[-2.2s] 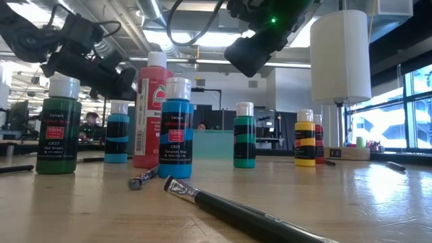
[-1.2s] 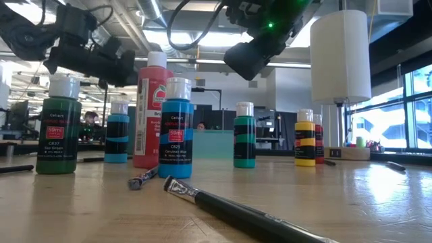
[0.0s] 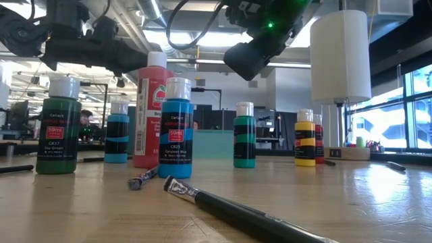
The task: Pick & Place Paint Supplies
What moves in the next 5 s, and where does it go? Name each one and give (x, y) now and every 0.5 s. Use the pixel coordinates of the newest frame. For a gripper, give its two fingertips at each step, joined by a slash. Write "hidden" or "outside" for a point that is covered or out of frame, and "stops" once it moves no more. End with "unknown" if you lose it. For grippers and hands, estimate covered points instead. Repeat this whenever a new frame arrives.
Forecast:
robot's left gripper: (152, 62)/(152, 59) (153, 71)/(153, 63) (154, 70)/(150, 55) (157, 28)/(145, 9) (139, 55)/(132, 44) (107, 84)/(95, 76) (106, 102)/(95, 98) (110, 126)/(100, 123) (117, 128)/(108, 126) (122, 122)/(113, 119) (119, 126)/(111, 123)

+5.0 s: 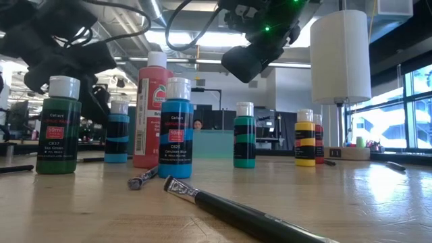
light blue paint bottle: (117, 132) (117, 132) (117, 132) (117, 132) (115, 125) (116, 98) (121, 70) (124, 60) (124, 59) (121, 61) (121, 61)
robot's left gripper: (118, 127)/(110, 124) (122, 136)/(114, 134) (122, 140)/(114, 139) (120, 140)/(116, 139) (115, 137)/(110, 138) (119, 97)/(115, 98) (120, 77)/(115, 77) (126, 68)/(121, 68) (126, 68)/(121, 68) (123, 69)/(117, 70) (123, 69)/(117, 71)
robot's right gripper: (247, 77)/(252, 73) (247, 77)/(252, 73) (247, 77)/(252, 73) (247, 77)/(252, 73) (242, 75)/(247, 71) (221, 69)/(225, 66) (190, 40)/(194, 38) (166, 6)/(175, 7) (161, 0)/(171, 1) (160, 2)/(169, 2) (160, 8)/(167, 8)

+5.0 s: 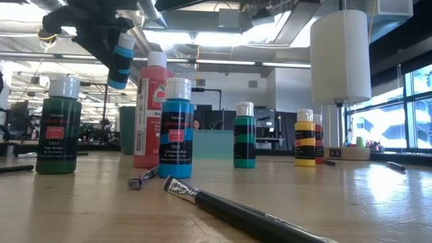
light blue paint bottle: (121, 61) (124, 61) (129, 59) (138, 62) (143, 61) stops
robot's left gripper: (123, 69)/(117, 71) (123, 69)/(117, 71) (132, 67)/(126, 70) (142, 70)/(136, 73) (147, 67)/(142, 71) stops
robot's right gripper: (160, 8)/(167, 8) (162, 20)/(179, 23) (156, 17)/(176, 22) (145, 19)/(162, 29) (143, 22)/(161, 31) (142, 29)/(160, 37) (140, 37)/(156, 42) (139, 40)/(153, 44) (143, 44)/(154, 46) (147, 46)/(152, 46) (146, 45)/(151, 46)

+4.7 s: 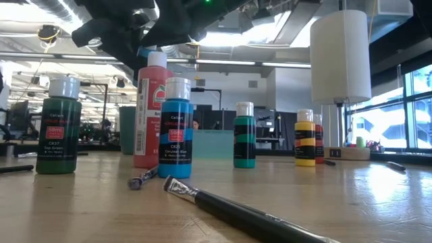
light blue paint bottle: (145, 61) (145, 61) (147, 61) hidden (190, 90) (247, 78) (235, 86) (222, 94) (227, 114) (230, 131) (230, 138)
robot's left gripper: (147, 67)/(142, 71) (147, 67)/(142, 71) (150, 65)/(144, 70) (153, 61)/(146, 68) (141, 54)/(137, 63) (130, 70)/(125, 79) (119, 95)/(113, 103) (121, 111)/(116, 117) (125, 125)/(120, 130) (134, 125)/(129, 129) (151, 114)/(146, 113)
robot's right gripper: (147, 46)/(152, 47) (146, 45)/(151, 46) (147, 46)/(152, 47) (151, 53)/(156, 54) (185, 81)/(189, 79) (240, 68)/(243, 64) (241, 33)/(245, 35) (216, 85)/(221, 85) (220, 113)/(226, 114) (227, 118)/(233, 119) (228, 127)/(234, 128)

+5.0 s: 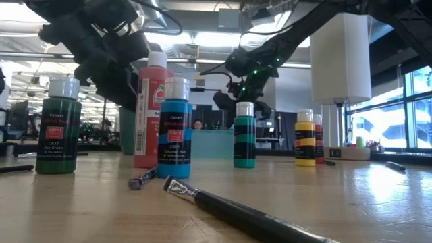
robot's left gripper: (151, 114)/(146, 113) (151, 114)/(146, 113) (151, 114)/(145, 114) (150, 115)/(145, 114) (144, 125)/(138, 126) stops
robot's right gripper: (228, 127)/(234, 128) (228, 128)/(234, 129) (225, 130)/(239, 132) (229, 127)/(243, 127) (230, 99)/(244, 101) (250, 75)/(255, 84) (253, 64)/(253, 77) (243, 88)/(241, 99) (246, 108)/(244, 116) (246, 116)/(244, 122) (245, 116)/(244, 120)

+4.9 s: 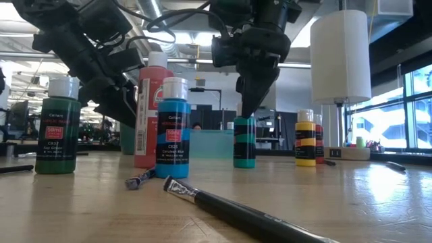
light blue paint bottle: (230, 140) (230, 140) (230, 140) (232, 140) (232, 140) (232, 140) (231, 140) (230, 140) (226, 140) (221, 140) (221, 140)
emerald green paint bottle: (244, 135) (244, 135) (244, 108) (227, 72) (227, 94) (233, 114) (235, 129) (237, 135) (237, 138) stops
robot's right gripper: (246, 116)/(244, 121) (247, 116)/(246, 119) (244, 92)/(245, 92) (226, 61)/(231, 60) (226, 84)/(232, 85) (232, 103)/(237, 103) (232, 119)/(238, 120) (235, 125)/(240, 125) (235, 129)/(240, 129) (231, 130)/(238, 130) (230, 130)/(237, 130)

